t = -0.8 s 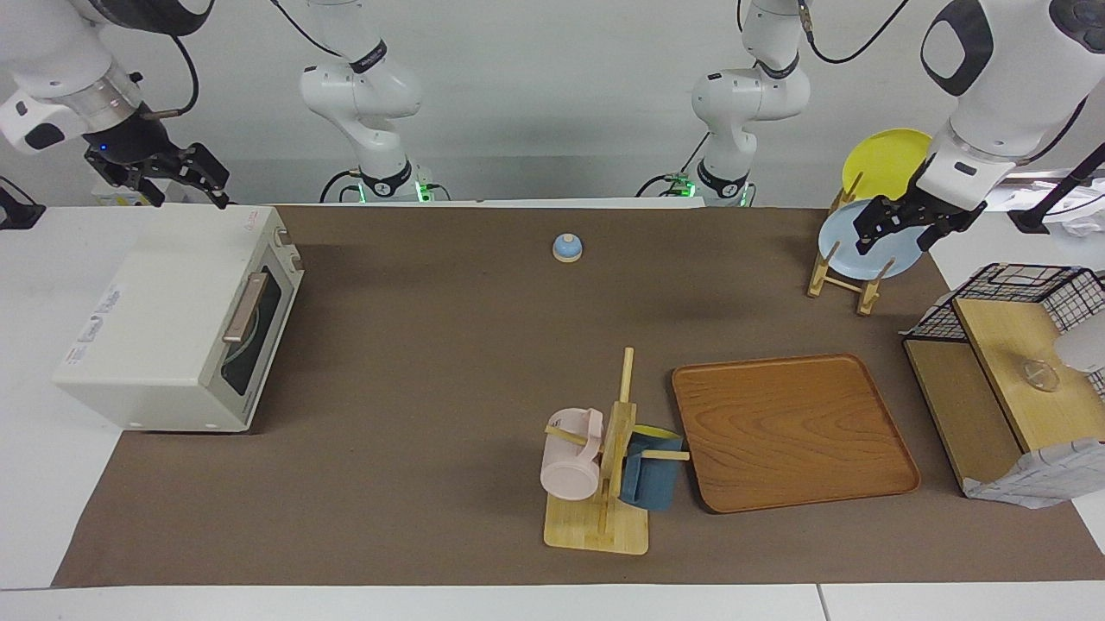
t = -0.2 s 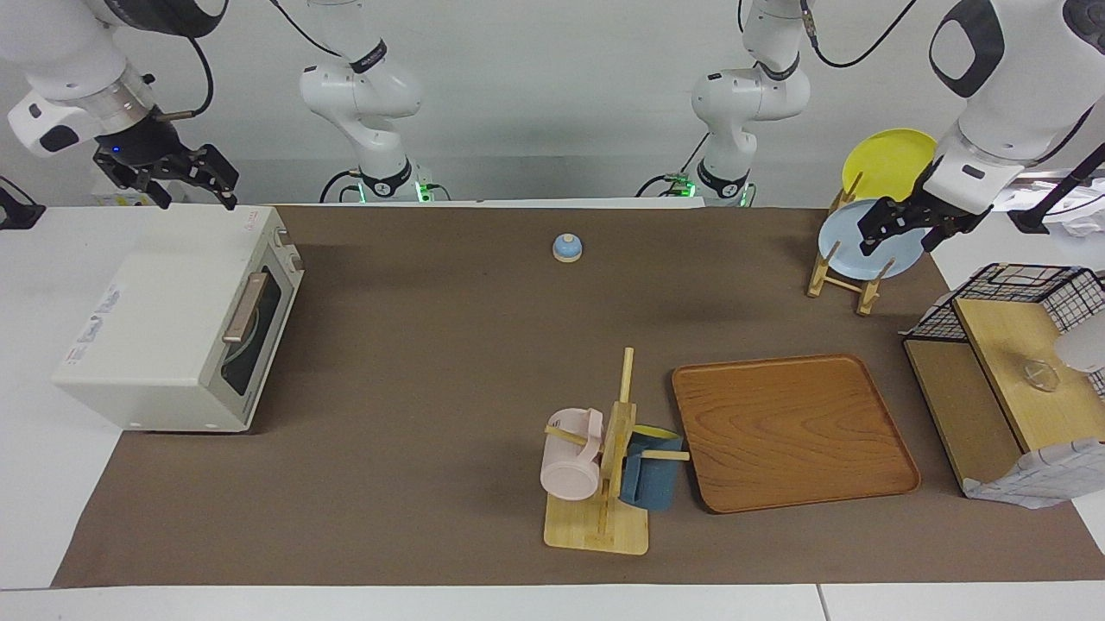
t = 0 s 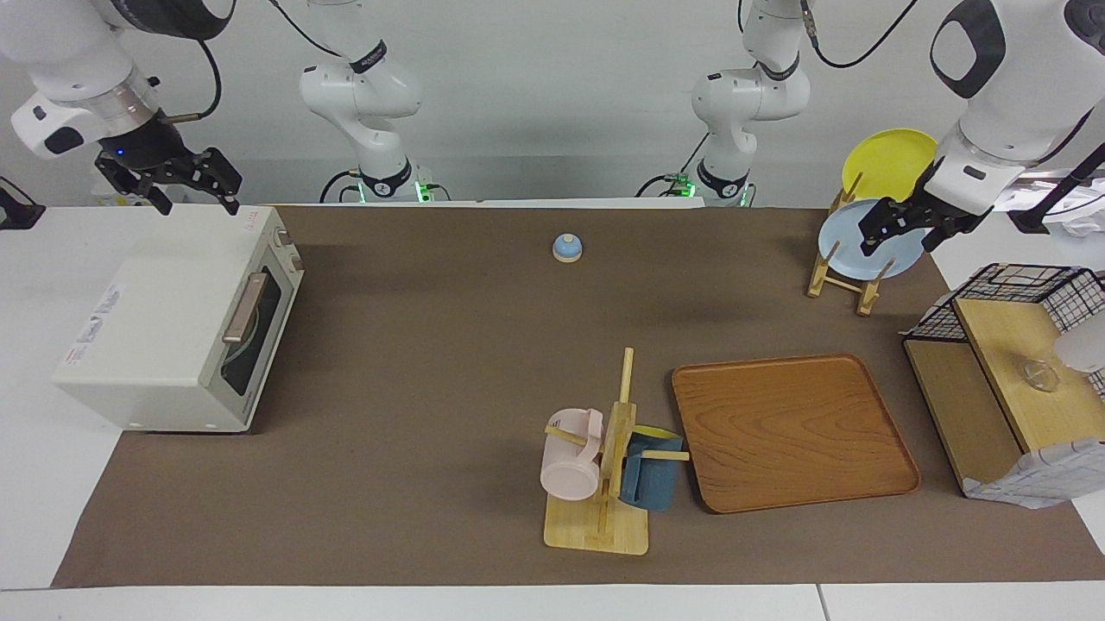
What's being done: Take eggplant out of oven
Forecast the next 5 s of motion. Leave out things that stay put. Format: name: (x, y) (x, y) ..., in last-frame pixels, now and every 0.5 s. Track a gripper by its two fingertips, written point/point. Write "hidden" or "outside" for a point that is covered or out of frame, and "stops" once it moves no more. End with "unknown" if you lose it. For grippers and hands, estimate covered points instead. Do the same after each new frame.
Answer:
toaster oven door: (257, 330) (257, 330) (257, 330) (257, 330) (259, 331) (284, 340) (308, 351) stops
robot's right gripper: (174, 206)/(235, 208) (216, 256)/(248, 255) (238, 289)/(239, 289) (244, 298)/(244, 298) (251, 306)/(252, 306) (309, 332)/(309, 332) (355, 373)/(355, 373) (382, 379)/(384, 379) (344, 351)/(372, 352) (290, 332)/(320, 336) (293, 330)/(313, 333)

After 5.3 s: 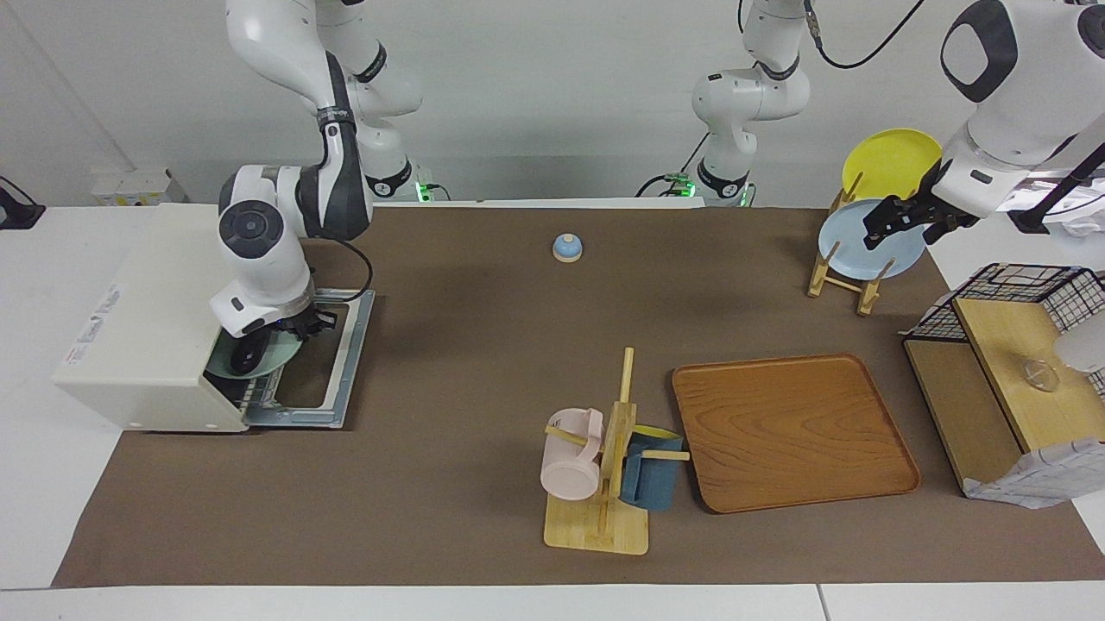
toaster oven door: (314, 357) (314, 357) (314, 357) (314, 357) (314, 357) (314, 357) (314, 357) (312, 356) (279, 338) (257, 330) (257, 330)
pale green plate: (252, 333) (303, 342) (470, 327) (573, 345) (580, 347) (582, 349) (582, 351) (584, 354) stops
dark purple eggplant: (257, 336) (309, 340) (466, 325) (566, 344) (575, 347) (577, 348) (579, 350) (608, 360) (760, 399) (780, 414) (780, 414)
robot's left gripper: (874, 243)/(932, 236) (893, 241)/(949, 233) (903, 245)/(958, 235) (900, 258)/(951, 247) (794, 291)/(845, 289) (615, 339)/(660, 333) (560, 363)/(595, 354) (609, 370)/(627, 364) (756, 411)/(776, 407) (811, 376)/(862, 366) (860, 230)/(919, 224)
robot's right gripper: (301, 330)/(309, 331) (353, 323)/(353, 323) (514, 318)/(515, 318) (618, 339)/(620, 339) (615, 342)/(643, 347) (465, 356)/(476, 358) (375, 363)/(376, 363) (359, 362)/(361, 362) (310, 331)/(313, 331) (232, 289)/(268, 290) (189, 226)/(252, 228)

